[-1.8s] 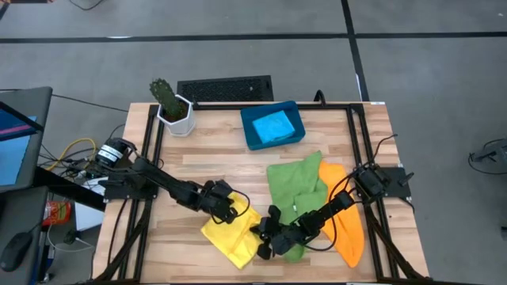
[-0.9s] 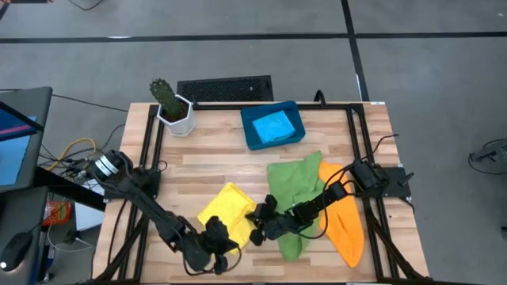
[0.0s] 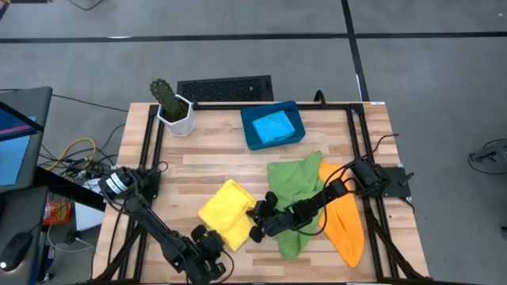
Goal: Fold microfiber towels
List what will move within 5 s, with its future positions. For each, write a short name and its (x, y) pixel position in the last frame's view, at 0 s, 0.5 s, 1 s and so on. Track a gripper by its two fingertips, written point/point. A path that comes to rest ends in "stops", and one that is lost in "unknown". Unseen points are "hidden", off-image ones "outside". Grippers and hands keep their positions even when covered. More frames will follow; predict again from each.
yellow microfiber towel: (231, 215) (231, 215) (231, 215) (231, 215) (231, 215) (231, 215) (229, 216) (228, 209) stops
robot's left gripper: (223, 249)/(223, 249) (237, 236)/(237, 236) (229, 241)/(229, 241) (228, 242)/(228, 242) (226, 244)/(226, 244) (231, 239)/(231, 239) (220, 234)/(220, 234) (220, 235)/(220, 235) (220, 239)/(220, 239) (228, 231)/(228, 231) (224, 235)/(224, 235)
robot's right gripper: (246, 212)/(246, 211) (244, 213)/(245, 212) (248, 210)/(248, 209) (240, 219)/(241, 219) (242, 221)/(242, 220) (241, 221)/(241, 220) (241, 221)/(241, 220) (243, 205)/(243, 204) (237, 206)/(238, 205) (237, 207)/(238, 207) (244, 200)/(244, 199)

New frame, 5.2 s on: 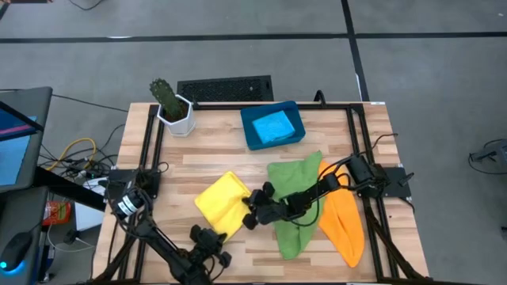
yellow microfiber towel: (227, 207) (222, 215) (220, 216) (218, 217) (218, 218) (218, 218) (218, 218) (218, 218) (218, 216) (218, 213) (219, 210)
robot's left gripper: (222, 237)/(222, 237) (214, 243)/(214, 243) (213, 232)/(213, 232) (204, 231)/(204, 231) (186, 203)/(192, 206) (187, 198)/(195, 199) (184, 209)/(192, 210) (181, 207)/(190, 209) (183, 207)/(189, 208) (188, 200)/(188, 200) (188, 201)/(188, 201)
robot's right gripper: (243, 200)/(244, 200) (239, 198)/(240, 197) (239, 208)/(239, 208) (237, 196)/(237, 194) (235, 189)/(238, 179) (230, 190)/(233, 178) (227, 187)/(230, 176) (223, 190)/(226, 179) (224, 187)/(227, 178) (226, 185)/(227, 183) (225, 180)/(226, 180)

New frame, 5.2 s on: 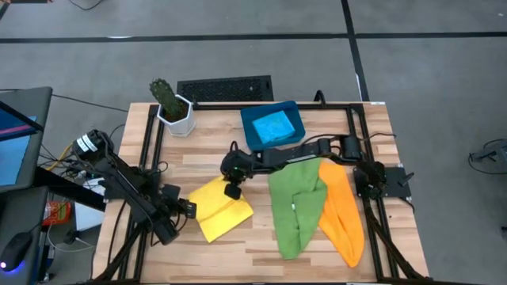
yellow microfiber towel: (219, 209) (222, 211) (226, 218) (229, 223) (230, 225) stops
robot's left gripper: (188, 200)/(188, 200) (194, 206)/(194, 206) (200, 214)/(200, 214) (200, 219)/(200, 219) (204, 227)/(204, 227) (207, 233)/(207, 233) (208, 235)/(208, 235) (208, 237)/(208, 237) (208, 237)/(208, 237) (208, 237)/(208, 237) (204, 242)/(206, 247)
robot's right gripper: (224, 179)/(224, 178) (228, 188)/(228, 188) (237, 202)/(237, 202) (244, 212)/(244, 211) (247, 214)/(247, 214) (253, 224)/(253, 222) (255, 232)/(254, 227) (258, 234)/(257, 225) (245, 230)/(245, 224) (247, 231)/(247, 230) (251, 233)/(251, 231)

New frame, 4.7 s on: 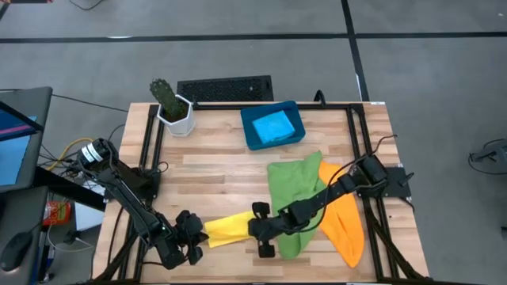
robot's left gripper: (208, 238)/(209, 238) (205, 240)/(206, 247) (220, 230)/(220, 231) (218, 240)/(218, 240) (218, 240)/(218, 240) (216, 240)/(216, 240) (220, 224)/(220, 224) (214, 222)/(214, 222) (221, 236)/(221, 236) (220, 240)/(220, 240) (220, 240)/(220, 240)
robot's right gripper: (249, 233)/(249, 232) (251, 232)/(251, 231) (251, 232)/(251, 231) (249, 232)/(249, 232) (228, 236)/(228, 235) (232, 241)/(232, 240) (231, 240)/(231, 240) (232, 240)/(232, 240) (231, 239)/(231, 239) (230, 233)/(230, 233) (230, 222)/(231, 222)

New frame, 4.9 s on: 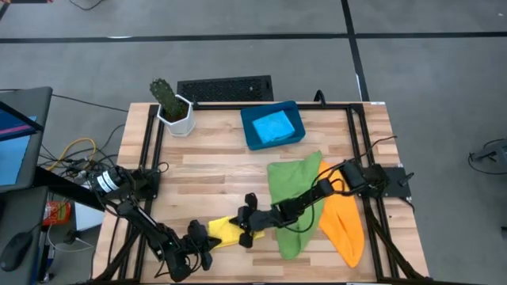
robot's right gripper: (230, 222)/(230, 221) (228, 221)/(228, 221) (252, 240)/(252, 239) (252, 232)/(252, 231) (257, 236)/(257, 236) (262, 221)/(263, 218) (266, 212)/(272, 201) (260, 217)/(268, 207) (267, 215)/(275, 204) (265, 221)/(275, 211) (260, 220)/(273, 210)

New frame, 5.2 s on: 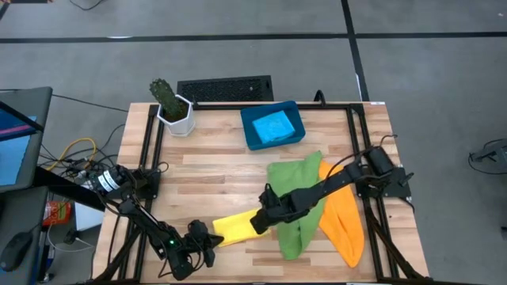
yellow microfiber towel: (241, 226) (241, 226) (242, 226) (242, 207) (256, 168) (270, 129) (275, 124) stops
robot's left gripper: (225, 238)/(225, 238) (225, 238)/(225, 238) (226, 238)/(226, 238) (223, 237)/(223, 237) (223, 236)/(223, 236) (225, 232)/(225, 232) (228, 225)/(228, 225) (228, 225)/(228, 225) (245, 208)/(246, 209) (261, 198)/(261, 206) (256, 202)/(258, 210)
robot's right gripper: (257, 221)/(270, 211) (261, 226)/(269, 220) (263, 223)/(264, 223) (259, 195)/(260, 195) (267, 140)/(267, 140) (286, 116)/(286, 116) (289, 123)/(291, 122) (290, 113)/(299, 106) (319, 136)/(328, 128) (313, 191)/(314, 179) (299, 202)/(297, 190)

